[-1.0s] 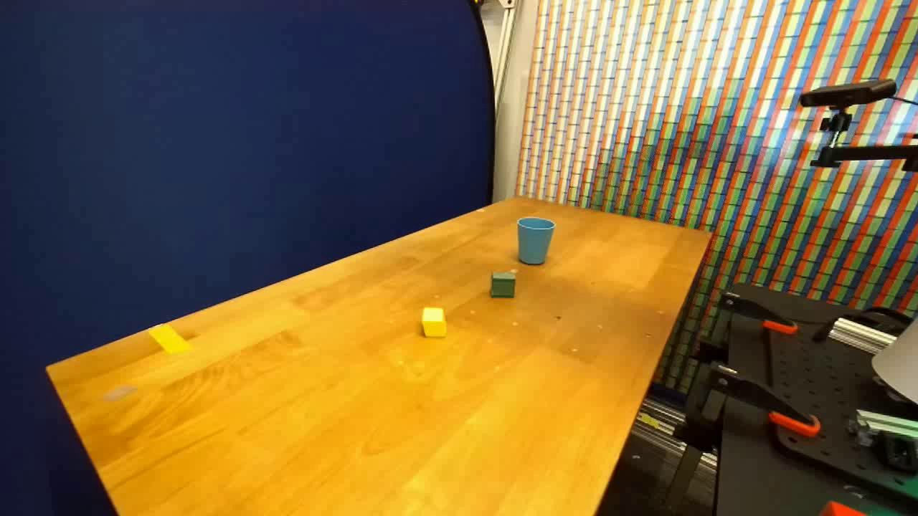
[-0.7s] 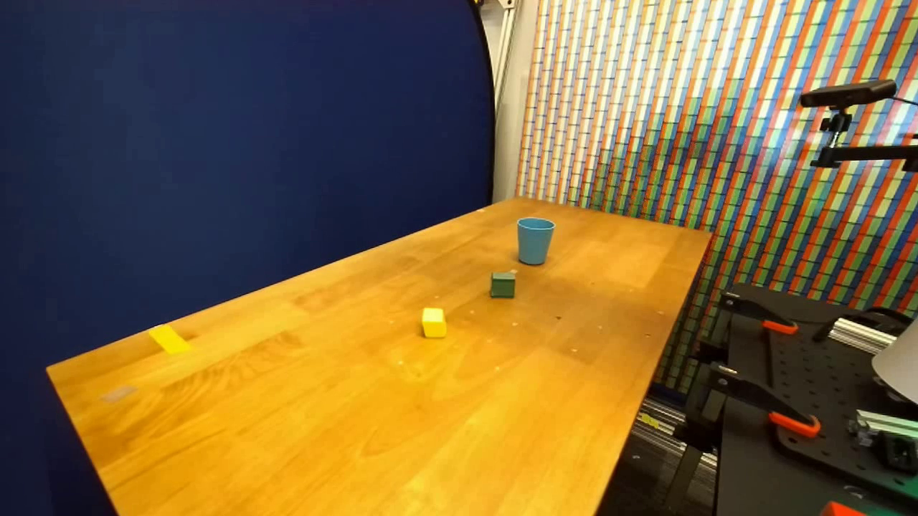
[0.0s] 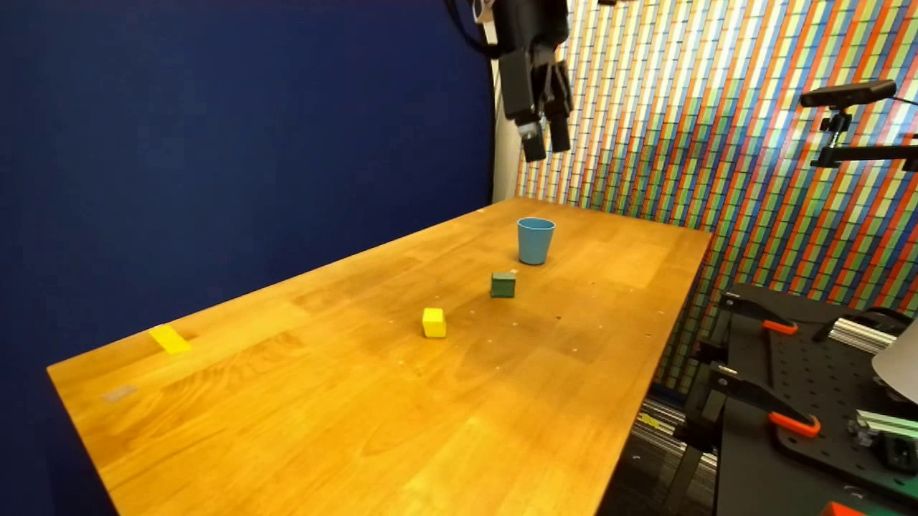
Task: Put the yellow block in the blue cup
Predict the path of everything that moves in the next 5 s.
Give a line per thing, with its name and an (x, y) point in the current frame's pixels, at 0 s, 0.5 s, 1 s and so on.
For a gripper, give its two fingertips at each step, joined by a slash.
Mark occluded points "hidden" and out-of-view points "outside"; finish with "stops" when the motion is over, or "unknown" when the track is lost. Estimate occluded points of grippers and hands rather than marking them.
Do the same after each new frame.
yellow block: (435, 322) (435, 322) (435, 322) (436, 316) (438, 309) (450, 290) (503, 222) (547, 173) (556, 198) (549, 214) (536, 209)
gripper: (563, 148)/(540, 157) (520, 241)/(495, 264) (494, 281)/(469, 310) (470, 303)/(445, 333) (447, 314)/(429, 336) (446, 285)/(434, 296) (499, 189)/(485, 197) (557, 172)/(542, 179) (565, 197)/(551, 204) (556, 214)/(542, 222) (544, 208)/(524, 219)

